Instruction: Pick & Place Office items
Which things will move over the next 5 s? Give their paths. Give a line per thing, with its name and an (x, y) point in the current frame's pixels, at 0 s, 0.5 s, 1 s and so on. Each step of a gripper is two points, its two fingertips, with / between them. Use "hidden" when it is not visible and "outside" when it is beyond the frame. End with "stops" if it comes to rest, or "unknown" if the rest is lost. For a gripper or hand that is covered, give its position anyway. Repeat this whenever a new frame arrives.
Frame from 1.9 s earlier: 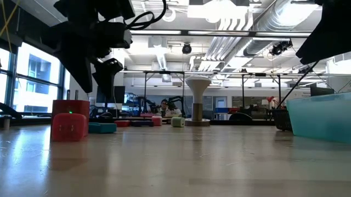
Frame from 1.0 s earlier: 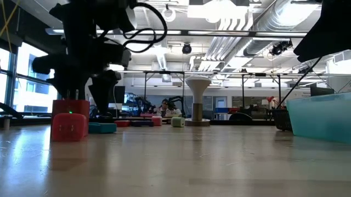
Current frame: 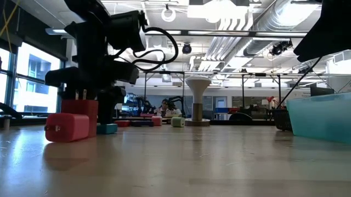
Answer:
teal rectangular block: (103, 129) (103, 126) (112, 109) (137, 75) (161, 40) (176, 20) (182, 12) (197, 1) (206, 0) stops
robot's left gripper: (103, 134)/(85, 137) (97, 135)/(89, 137) (112, 110)/(106, 112) (163, 48)/(159, 44) (180, 25)/(178, 18) (180, 26)/(178, 20) (181, 25)/(179, 18) (208, 1)/outside outside outside outside
robot's right gripper: (294, 52)/(297, 58) (294, 52)/(297, 58) (292, 50)/(295, 56) (266, 17)/(269, 26) outside outside outside outside outside outside outside

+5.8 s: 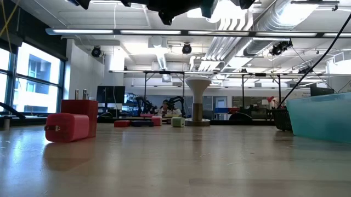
teal rectangular block: (208, 1) (210, 3) (213, 5) (235, 20) (279, 53) (296, 84) (304, 107) hidden hidden hidden hidden
robot's left gripper: outside outside (216, 1)/outside (209, 27)/(214, 3) (201, 44)/(204, 26) (199, 49)/(201, 32) (198, 51)/(200, 35) (198, 52)/(200, 36) (197, 55)/(199, 40) (192, 53)/(192, 41) (156, 46)/(150, 33)
robot's right gripper: outside outside outside (224, 5)/(225, 12) (270, 52)/(275, 54) (284, 79)/(292, 78) (293, 100)/(303, 98) (294, 104)/(304, 102) (291, 101)/(302, 99) (275, 70)/(284, 70) (271, 38)/(278, 42)

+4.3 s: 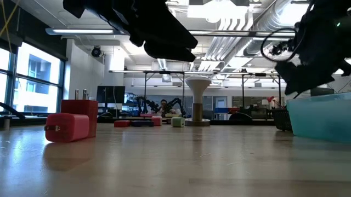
robot's left gripper: (194, 59)/(195, 46) (168, 52)/(162, 42) (157, 52)/(158, 42) (156, 55)/(159, 45) (153, 58)/(158, 50) (123, 84)/(133, 85) (116, 89)/(131, 90) (113, 93)/(131, 94) (110, 107)/(129, 110) (109, 114)/(128, 118) (108, 115)/(128, 119)
robot's right gripper: (286, 92)/(296, 90) (270, 41)/(277, 44) (271, 39)/(278, 42) (272, 41)/(278, 44) (272, 41)/(278, 44) (272, 42)/(279, 46) stops

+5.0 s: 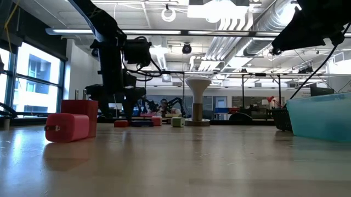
robot's left gripper: (108, 115)/(128, 119) (109, 115)/(128, 119) (109, 115)/(128, 119) (111, 118)/(130, 122) (110, 123)/(130, 128) stops

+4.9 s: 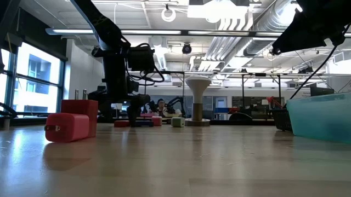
flat red block: (122, 124) (122, 124) (122, 124) (122, 124) (123, 124) (125, 124) (127, 114) (139, 81) (175, 4) hidden hidden
robot's left gripper: (110, 123)/(130, 127) (109, 123)/(130, 128) (110, 122)/(130, 127) (109, 121)/(130, 126) (109, 129)/(124, 133) (115, 131)/(121, 134) (118, 129)/(124, 132) (146, 82)/(151, 79) (184, 5)/outside outside outside
robot's right gripper: (273, 46)/(280, 49) (273, 46)/(280, 49) (273, 46)/(280, 50) (273, 46)/(280, 50) (273, 47)/(280, 50) (273, 47)/(280, 50) (272, 46)/(279, 50) (263, 35)/(268, 40) outside outside outside

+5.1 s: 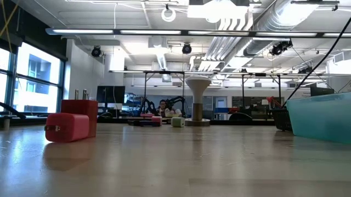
flat red block: hidden hidden hidden hidden hidden hidden hidden (260, 0) (266, 2) (277, 5) (289, 24)
robot's left gripper: outside outside outside outside outside outside outside (196, 13)/outside (195, 23)/(200, 7) (195, 23)/(201, 8) (191, 33)/(197, 20)
robot's right gripper: outside outside outside outside outside outside outside outside outside outside (281, 16)/(284, 22)

